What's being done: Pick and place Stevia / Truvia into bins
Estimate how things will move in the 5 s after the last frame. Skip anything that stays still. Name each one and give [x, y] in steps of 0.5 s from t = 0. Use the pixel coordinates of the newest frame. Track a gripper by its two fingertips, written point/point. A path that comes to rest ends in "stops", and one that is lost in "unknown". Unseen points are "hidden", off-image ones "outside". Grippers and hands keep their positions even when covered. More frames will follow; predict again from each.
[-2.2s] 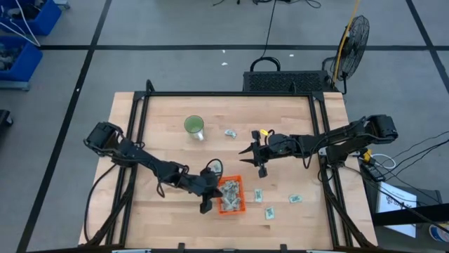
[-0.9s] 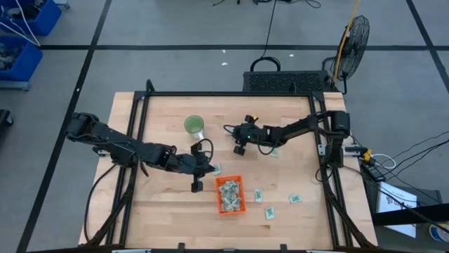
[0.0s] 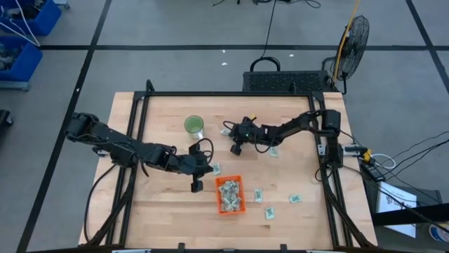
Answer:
green and white sweetener packet: [226, 131] [229, 153] [230, 173] [230, 186] stops
green and white sweetener packet: [274, 150] [274, 150] [274, 150] [274, 150] [274, 150] hidden [267, 151] [256, 160] [242, 176] [229, 191] [229, 192]
robot's right gripper: [231, 137]/[231, 137] [230, 152]/[230, 152] [236, 192]/[236, 192] [235, 183]/[234, 179] [263, 151]/[264, 146] [271, 153]/[275, 145] [271, 150]/[272, 146] [254, 160]/[254, 159] [235, 190]/[235, 188] [230, 194]/[229, 190] [230, 191]/[228, 185]

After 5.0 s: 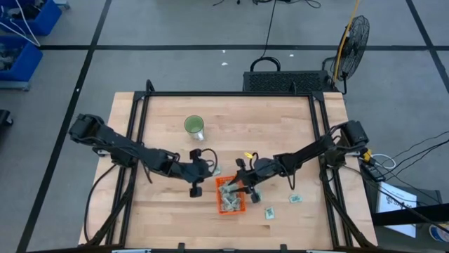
green and white sweetener packet: [216, 171] [220, 168] [224, 168] [224, 177] [224, 187] [225, 190] stops
green and white sweetener packet: [258, 195] [258, 195] [258, 195] [258, 195] [258, 195] [258, 195] [258, 195] [258, 195] [256, 195] [251, 190] [243, 179]
robot's left gripper: [212, 174]/[212, 175] [213, 168]/[214, 175] [215, 168]/[216, 173] [217, 170]/[217, 170] [221, 191]/[221, 192] [222, 191]/[222, 195] [222, 189]/[222, 194] [224, 184]/[224, 188] [225, 180]/[225, 184] stops
robot's right gripper: [230, 191]/[228, 185] [228, 184]/[226, 178] [227, 183]/[226, 177] [228, 183]/[226, 177] [228, 182]/[226, 176] [229, 177]/[227, 171] [257, 198]/[254, 193] [260, 197]/[257, 189] [257, 196]/[255, 188] [254, 190]/[254, 189] [245, 176]/[245, 175]

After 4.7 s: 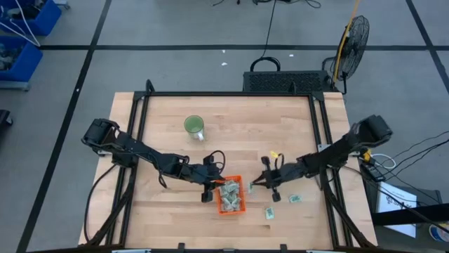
green and white sweetener packet: [250, 187] [239, 182] [232, 187] stops
green and white sweetener packet: [295, 198] [295, 198] [295, 198] [295, 198] hidden hidden [273, 190] [241, 191] [231, 193] stops
robot's left gripper: [225, 180]/[225, 185] [224, 171]/[225, 176] [222, 170]/[222, 175] [221, 171]/[221, 176] [222, 167]/[222, 171] [222, 163]/[222, 168] [221, 164]/[222, 168] [222, 164]/[222, 168] [221, 166]/[222, 170] [221, 170]/[221, 174] [221, 170]/[221, 174]
robot's right gripper: [251, 184]/[251, 184] [238, 182]/[237, 181] [233, 188]/[231, 183] [279, 195]/[276, 189] [295, 200]/[294, 194] [293, 197]/[293, 194] [272, 190]/[272, 190] [240, 190]/[239, 189] [232, 194]/[230, 189] [263, 206]/[260, 201] [269, 211]/[266, 204]

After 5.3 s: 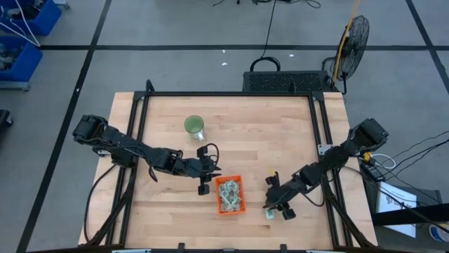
green and white sweetener packet: [269, 213] [265, 212] [251, 205] [237, 197] stops
robot's left gripper: [221, 170]/[221, 174] [220, 170]/[220, 174] [221, 167]/[222, 172] [221, 166]/[222, 171] [215, 164]/[215, 168] [180, 152]/[181, 156] [173, 147]/[172, 152] [170, 154]/[168, 158] [171, 159]/[169, 164] [174, 164]/[172, 168] [176, 162]/[175, 167]
robot's right gripper: [268, 209]/[265, 203] [263, 209]/[263, 209] [244, 186]/[244, 186] [239, 192]/[238, 190] [243, 187]/[241, 181] [271, 165]/[270, 159] [291, 157]/[290, 151] [294, 154]/[293, 149] [289, 158]/[287, 153] stops

